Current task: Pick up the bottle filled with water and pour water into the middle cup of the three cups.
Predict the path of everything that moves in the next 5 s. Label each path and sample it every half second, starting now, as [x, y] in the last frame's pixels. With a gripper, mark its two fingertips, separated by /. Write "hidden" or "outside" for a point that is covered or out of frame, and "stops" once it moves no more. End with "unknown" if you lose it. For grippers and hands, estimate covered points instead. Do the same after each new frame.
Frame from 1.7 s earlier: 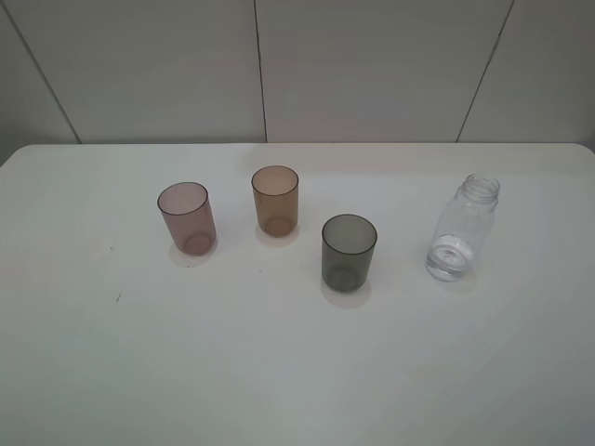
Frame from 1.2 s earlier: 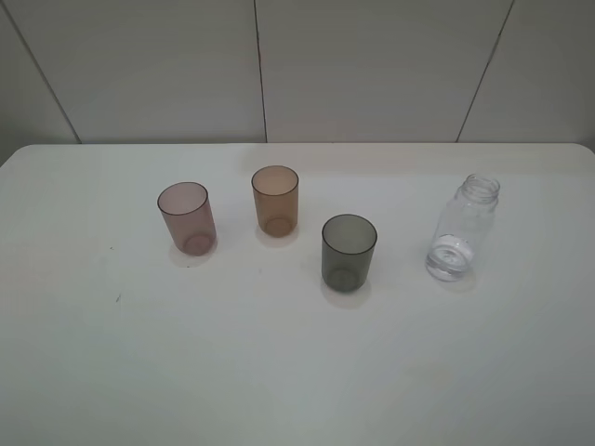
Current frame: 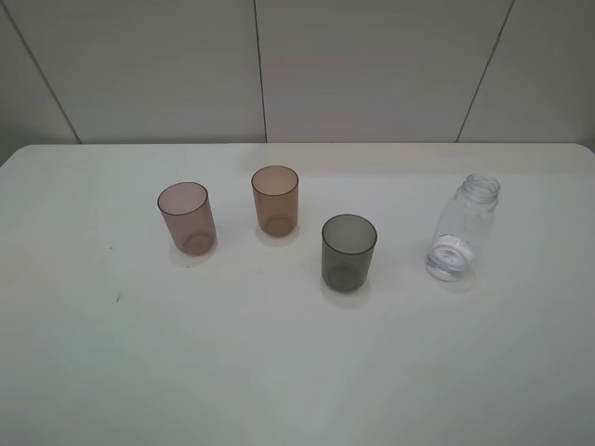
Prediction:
black robot gripper: outside outside [454, 155]/[520, 138] [434, 200]/[505, 192] [444, 229]/[515, 221] [438, 248]/[508, 238] [434, 253]/[504, 246] [432, 243]/[503, 242] [431, 236]/[501, 238] [431, 230]/[500, 234] [429, 227]/[498, 231]

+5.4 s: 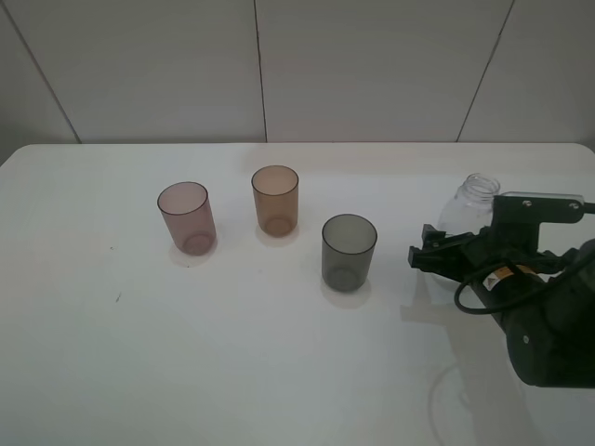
clear plastic bottle: [463, 229] [463, 229] [461, 228] [460, 228] [456, 214] [449, 181] [440, 147] [417, 124] [374, 139] [365, 143] [357, 148]
black robot gripper: [426, 228]/[495, 231] [424, 224]/[490, 228] [428, 220]/[486, 225] [429, 219]/[482, 224] [425, 210]/[477, 209] [417, 186]/[466, 173] [407, 161]/[453, 137] [388, 145]/[428, 111] [353, 160]/[383, 117] [346, 164]/[373, 121] [339, 168]/[362, 125]

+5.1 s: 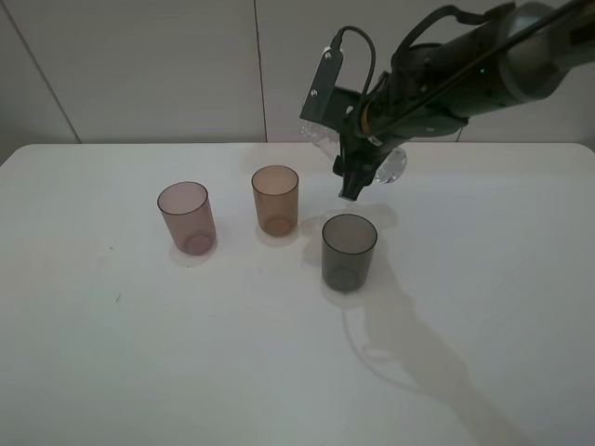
clear plastic bottle: [355, 149] [351, 148] [341, 149] [338, 146] [333, 150] [331, 150] [331, 149] [325, 143] [322, 138] [320, 135] [319, 131]
black robot gripper: [338, 168]/[361, 125] [338, 169]/[352, 124] [330, 174]/[338, 126] [328, 173]/[331, 124] [327, 177]/[324, 127] [329, 177]/[320, 128] [331, 176]/[320, 127] [325, 170]/[313, 120] [323, 164]/[309, 116] [324, 160]/[307, 113] [325, 156]/[305, 110]

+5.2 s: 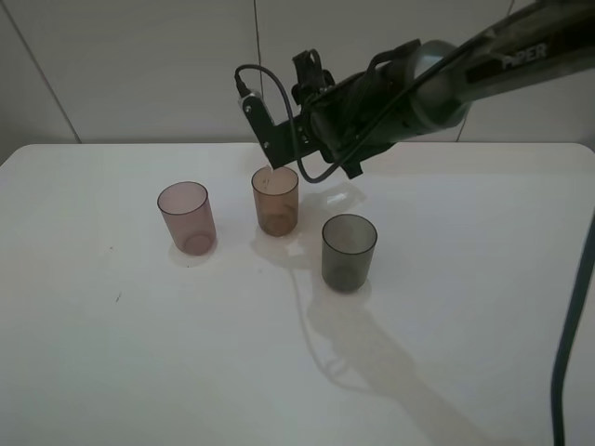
clear plastic bottle: [319, 130] [321, 134] [322, 132] [321, 128] [319, 126] [319, 126] [318, 126] [326, 114] [338, 97] [411, 88] [443, 124]
black robot gripper: [325, 154]/[304, 109] [329, 157]/[304, 113] [332, 155]/[304, 112] [332, 150]/[303, 108] [331, 148]/[301, 107] [331, 149]/[299, 108] [330, 149]/[299, 108] [328, 140]/[312, 94] [329, 125]/[333, 75] [387, 99]/[424, 70] [414, 134]/[462, 119]

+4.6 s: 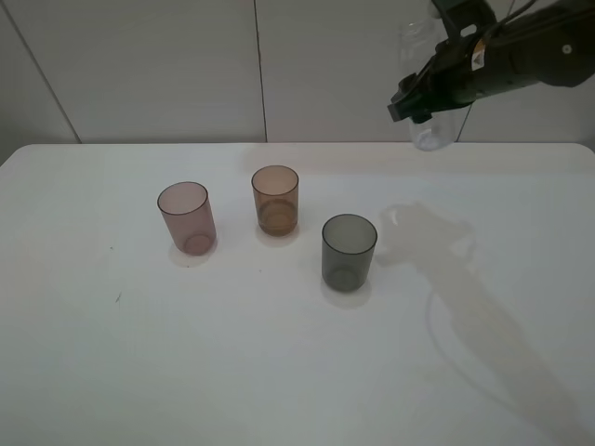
clear plastic bottle: [427, 87] [447, 132] [460, 151] [456, 176] [455, 187] stops
black robot gripper: [400, 95]/[443, 71] [417, 142]/[466, 130] [431, 155]/[480, 148] [426, 177]/[477, 172] [417, 186]/[481, 181] [436, 163]/[500, 153] [460, 135]/[522, 120] [477, 115]/[537, 97] outside outside outside

